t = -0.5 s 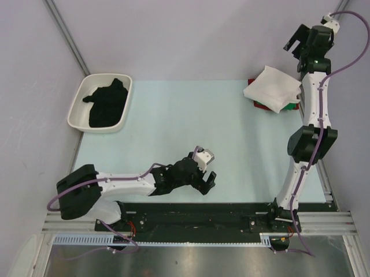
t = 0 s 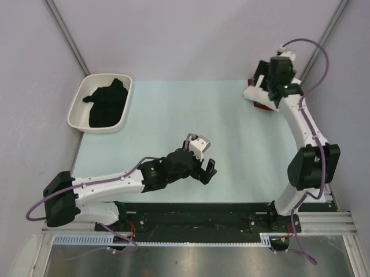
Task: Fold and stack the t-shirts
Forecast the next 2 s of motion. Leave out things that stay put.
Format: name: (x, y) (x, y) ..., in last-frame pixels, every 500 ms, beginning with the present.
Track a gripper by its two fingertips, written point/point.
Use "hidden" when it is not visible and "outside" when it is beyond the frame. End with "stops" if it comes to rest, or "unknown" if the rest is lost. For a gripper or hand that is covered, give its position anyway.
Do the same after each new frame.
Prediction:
robot's left gripper: (200, 157)/(216, 170) (180, 138)/(200, 144) (147, 124)/(169, 125) (140, 145)/(161, 143) (143, 157)/(162, 155)
robot's right gripper: (259, 80)/(279, 86) (227, 106)/(249, 109) (222, 136)/(244, 136) (210, 163)/(231, 160) (207, 168)/(227, 166)

